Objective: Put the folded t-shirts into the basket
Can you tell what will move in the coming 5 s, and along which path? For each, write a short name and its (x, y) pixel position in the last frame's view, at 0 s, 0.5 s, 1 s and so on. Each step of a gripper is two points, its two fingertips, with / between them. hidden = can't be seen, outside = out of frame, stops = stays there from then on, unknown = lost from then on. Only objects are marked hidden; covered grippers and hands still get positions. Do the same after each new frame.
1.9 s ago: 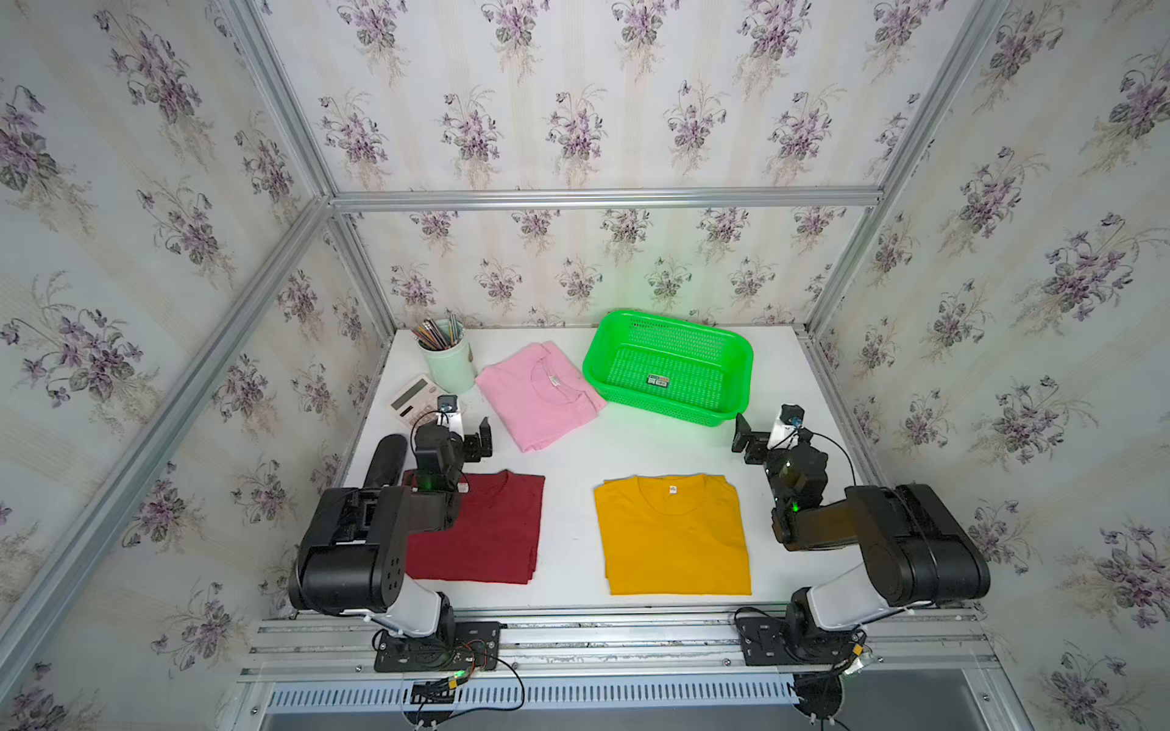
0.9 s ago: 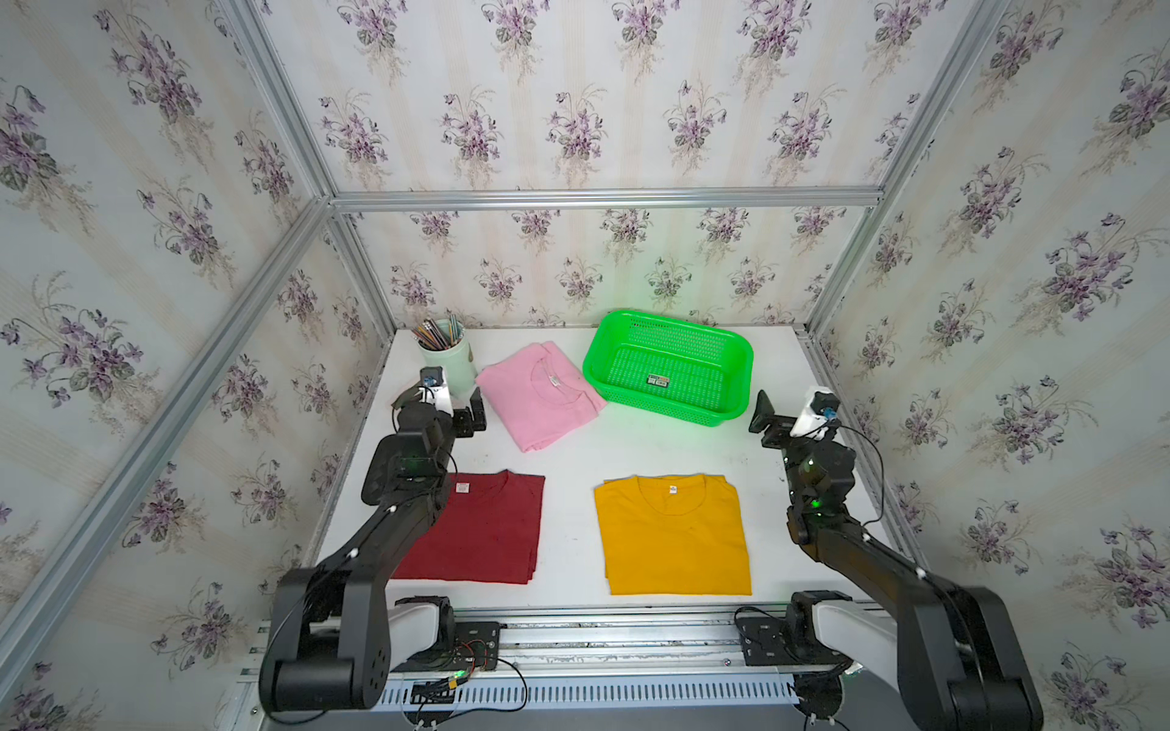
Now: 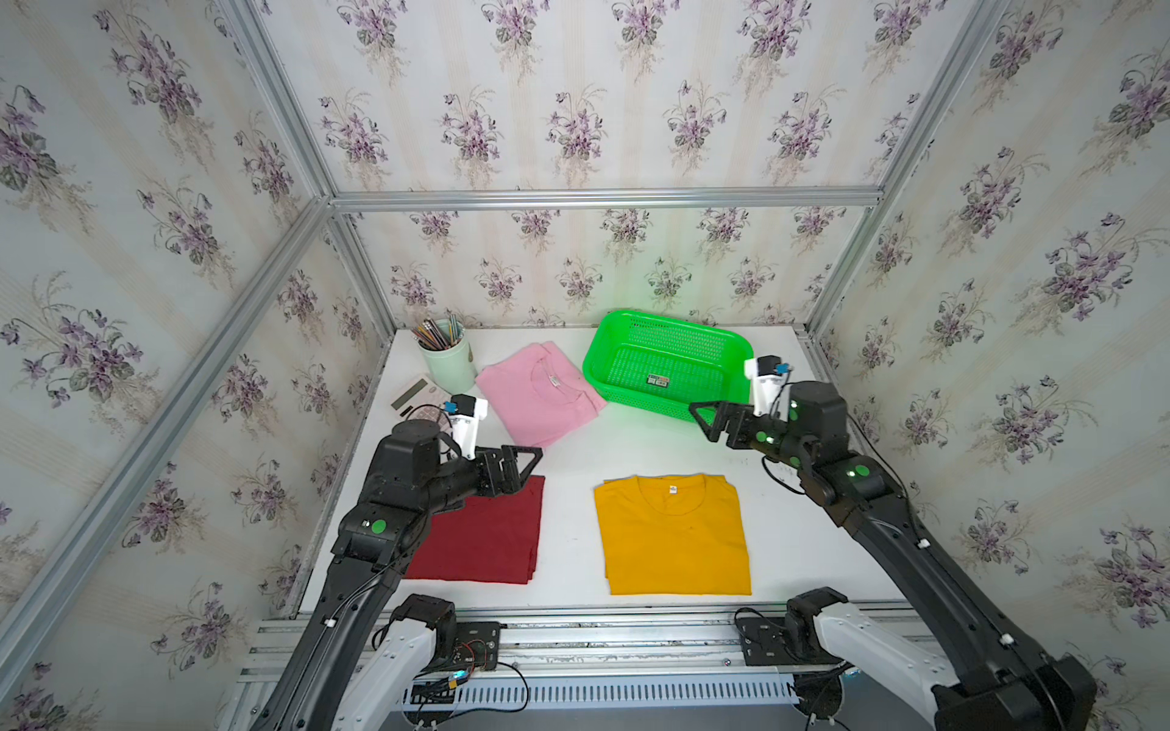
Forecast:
yellow folded t-shirt: (673, 534) (673, 534) (673, 534) (673, 534) (673, 534) (674, 535) (677, 541) (674, 543) (673, 543) (675, 527) (678, 508)
robot's left gripper: (505, 452)/(540, 451) (567, 499)/(607, 514) (582, 498)/(621, 515) (580, 481)/(619, 501) (595, 474)/(621, 504) (617, 478)/(631, 507) (623, 502)/(624, 504) (618, 503)/(618, 505) (623, 501)/(623, 502) (622, 502)/(622, 503) (609, 476)/(618, 506)
robot's right gripper: (691, 406)/(723, 409) (687, 476)/(730, 489) (709, 490)/(752, 512) (715, 495)/(754, 520) (711, 502)/(752, 519) (700, 491)/(739, 511) (706, 475)/(747, 497) (690, 476)/(725, 505) (682, 462)/(711, 497) (696, 488)/(712, 503) (697, 462)/(698, 463)

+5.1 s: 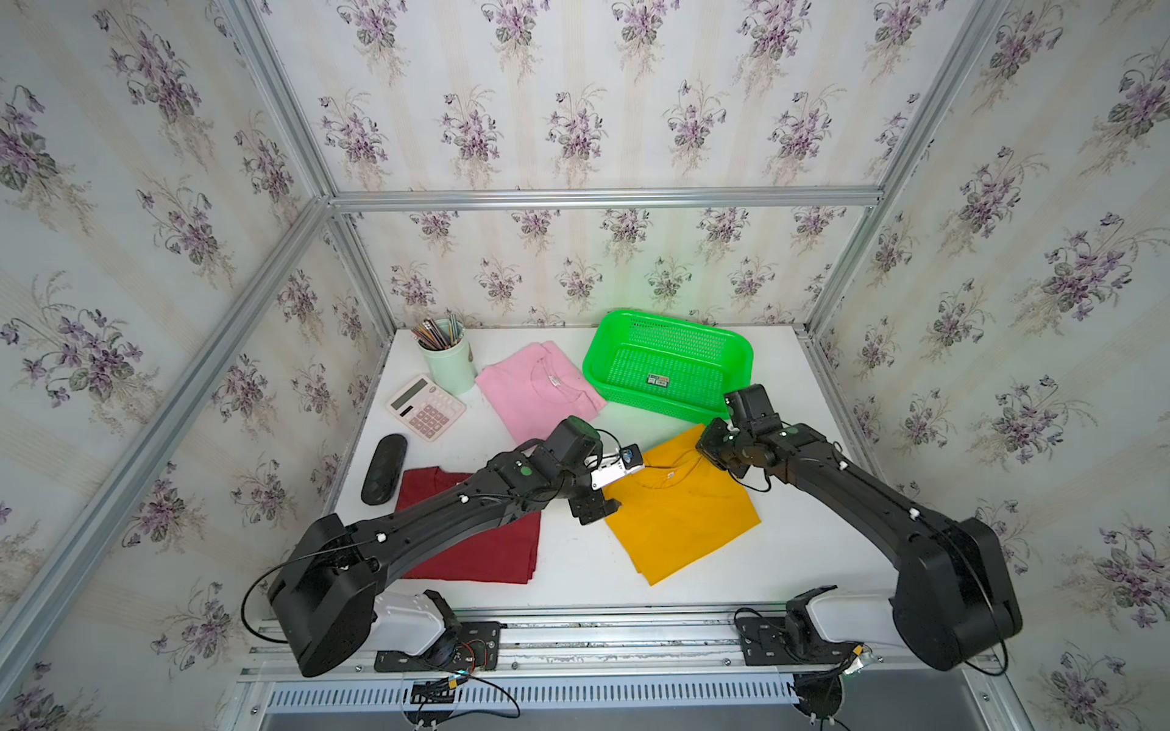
yellow folded t-shirt: (678, 504) (684, 493) (688, 492) (687, 490) (684, 488) (680, 490) (661, 507) (643, 526) (629, 533) (624, 538) (619, 538)
robot's left gripper: (605, 464)/(619, 504) (617, 461)/(629, 497) (621, 452)/(630, 488) (638, 451)/(642, 484) (624, 482)/(626, 493) (630, 481)/(630, 483) (626, 505)/(627, 506) (596, 540)/(597, 541) (573, 562)/(575, 563) (567, 566)/(572, 567) (564, 565)/(570, 565)
robot's right gripper: (700, 448)/(702, 450) (705, 445)/(707, 446) (705, 443)/(707, 444) (701, 442)/(703, 443) (702, 438)/(704, 438) (699, 444)/(701, 445) (680, 450)/(682, 451) (612, 440)/(636, 448) (587, 454)/(623, 462) (573, 469)/(611, 473) (569, 471)/(603, 469)

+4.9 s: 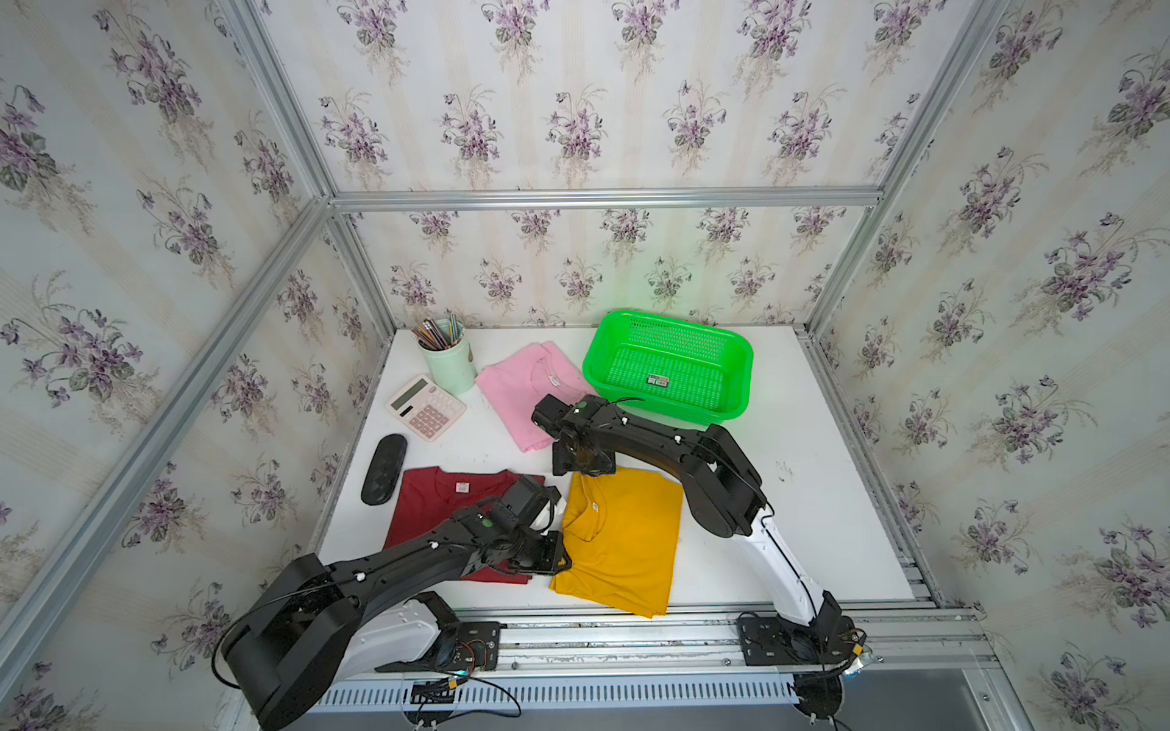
yellow folded t-shirt: (620, 539) (615, 534) (619, 522) (641, 471) (663, 413) (676, 414) (701, 453) (715, 503) (732, 527) (735, 515) (716, 504)
green plastic basket: (669, 365) (669, 365) (669, 365) (669, 365) (669, 365) (675, 362) (684, 393) (689, 452) (673, 500) (667, 508) (667, 508)
robot's left gripper: (564, 566)/(571, 566) (565, 562)/(570, 562) (585, 539)/(586, 540) (609, 477)/(611, 478) (634, 380)/(635, 381) (647, 388)/(648, 389) (665, 433)/(666, 434) (675, 492)/(676, 493) (701, 538)/(702, 540) (712, 530)/(713, 532) (700, 508)/(701, 510)
robot's right gripper: (568, 470)/(604, 469) (578, 471)/(590, 470) (600, 440)/(603, 441) (667, 402)/(670, 403) (728, 372)/(730, 375) (735, 403)/(737, 406) (763, 447)/(765, 450) (774, 474)/(777, 477) (780, 461)/(783, 464) (779, 428)/(782, 430) (742, 406)/(745, 408)

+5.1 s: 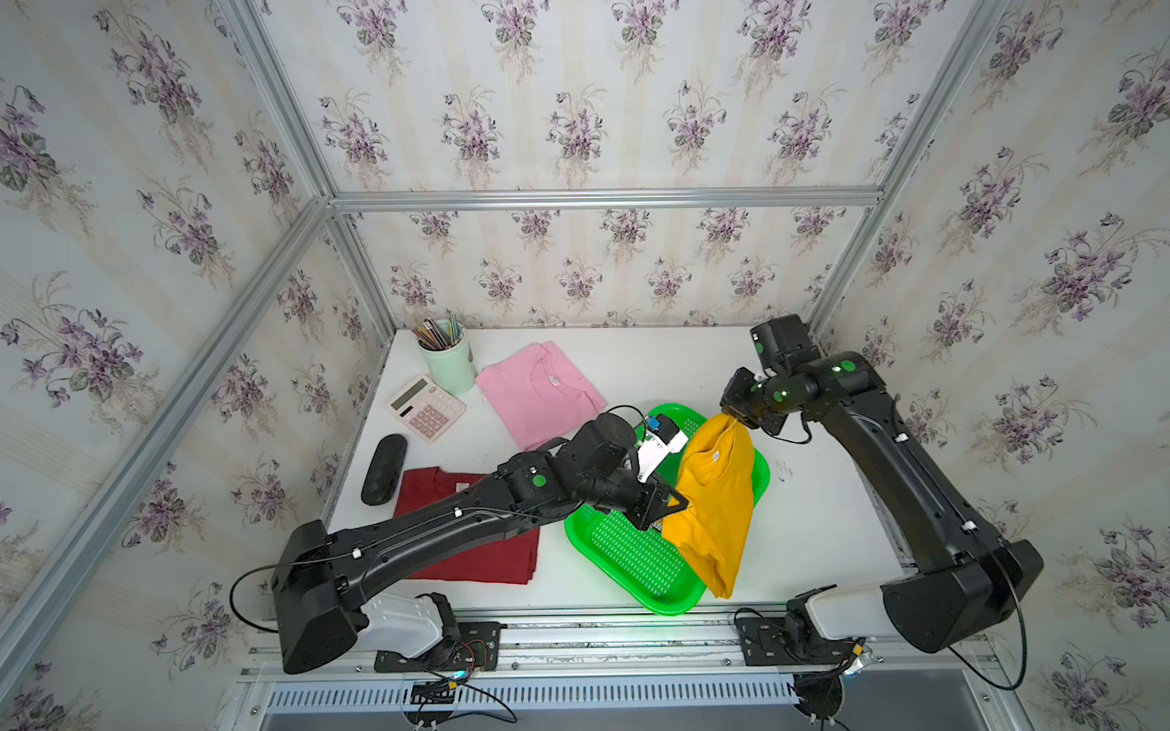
yellow folded t-shirt: (711, 503) (683, 509) (669, 512) (665, 506) (665, 506) (665, 504) (662, 501) (662, 499) (662, 476) (673, 459) (675, 457)
green plastic basket: (667, 508) (667, 508) (667, 508) (667, 508) (667, 507) (667, 504) (664, 501) (664, 499) (664, 470) (672, 450) (673, 448)
robot's left gripper: (685, 503)/(687, 504) (640, 514)/(642, 514) (617, 507)/(625, 510) (590, 474)/(609, 484) (562, 484)/(581, 495) (563, 485)/(579, 495) (560, 456)/(579, 467) (521, 475)/(551, 481) (489, 488)/(533, 488) (471, 494)/(515, 483) (433, 531)/(466, 498)
robot's right gripper: (726, 409)/(729, 411) (701, 442)/(704, 444) (680, 433)/(692, 442) (678, 402)/(707, 422) (704, 471)/(713, 476) (736, 484)/(745, 489) (725, 439)/(746, 450) (705, 440)/(740, 441) (731, 447)/(756, 453) (745, 442)/(765, 453) (698, 405)/(729, 413)

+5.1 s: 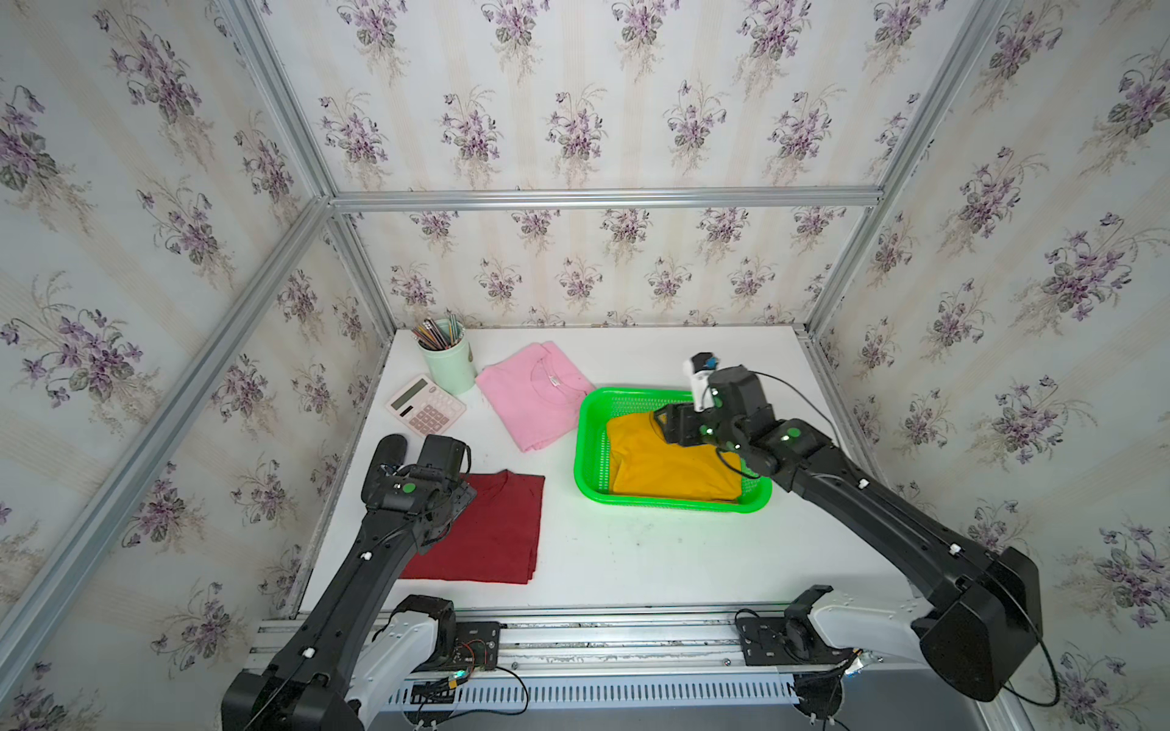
yellow folded t-shirt: (675, 457) (675, 457) (676, 455) (678, 453) (682, 453) (684, 453) (684, 453) (684, 453) (684, 453) (688, 448) (695, 430)
dark red folded t-shirt: (463, 526) (463, 526) (460, 526) (457, 525) (473, 541) (484, 541) (490, 545) (513, 537) (585, 519) (666, 493) (693, 466)
green plastic basket: (673, 448) (673, 448) (675, 447) (678, 446) (684, 446) (686, 446) (686, 446) (686, 446) (686, 446) (689, 441) (695, 423)
robot's left gripper: (425, 531)/(456, 496) (406, 525)/(425, 488) (401, 507)/(415, 469) (407, 506)/(422, 469) (416, 504)/(433, 468) (447, 480)/(473, 450) (465, 491)/(471, 486) (475, 483)/(477, 481) (532, 495)/(533, 493) (613, 462)/(614, 459) (637, 439)/(638, 437)
robot's right gripper: (654, 416)/(685, 412) (532, 502)/(541, 458) (515, 496)/(525, 462) (514, 494)/(517, 482) (533, 516)/(534, 513) (534, 515)/(535, 511) (533, 514)/(534, 510) (545, 502)/(546, 498) (619, 487)/(621, 483) (710, 440)/(712, 436) (735, 425)/(738, 423)

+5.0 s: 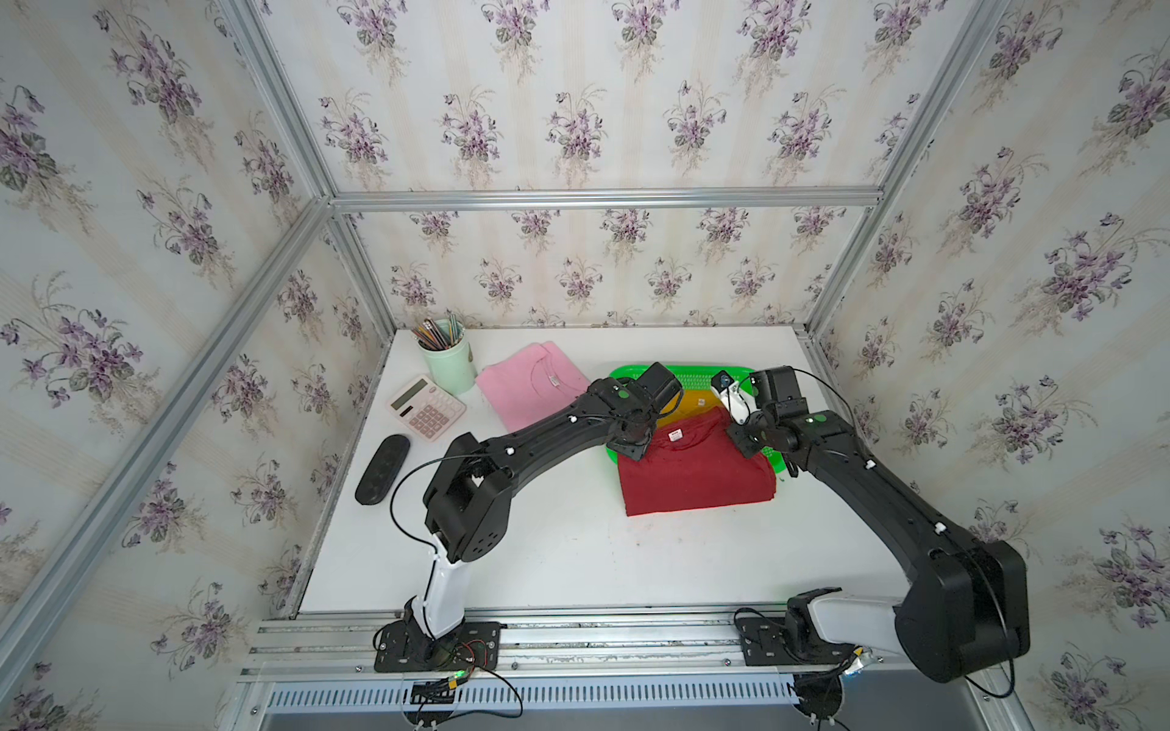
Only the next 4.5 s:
yellow folded t-shirt: (697, 429) (673, 440) (640, 461) (642, 448) (642, 448) (643, 448) (643, 448) hidden hidden hidden
dark red folded t-shirt: (695, 464) (672, 485) (636, 504) (642, 468) (647, 468) (653, 455) (651, 453) (651, 445) stops
green plastic basket: (697, 422) (673, 431) (640, 455) (642, 440) stops
robot's left gripper: (638, 436)/(639, 434) (608, 465)/(609, 463) (572, 466)/(573, 463) (580, 427)/(581, 424) (595, 414)/(597, 412) (593, 428)/(595, 426) (594, 429)/(596, 427) (596, 405)/(600, 399) (568, 404)/(593, 377) (553, 412)/(581, 408)
robot's right gripper: (736, 424)/(739, 422) (708, 447)/(710, 444) (672, 463)/(674, 459) (694, 439)/(697, 436) (709, 429)/(711, 427) (700, 424)/(702, 422) (699, 426)/(702, 424) (701, 408)/(706, 405) (705, 394)/(748, 378) (686, 413)/(726, 418)

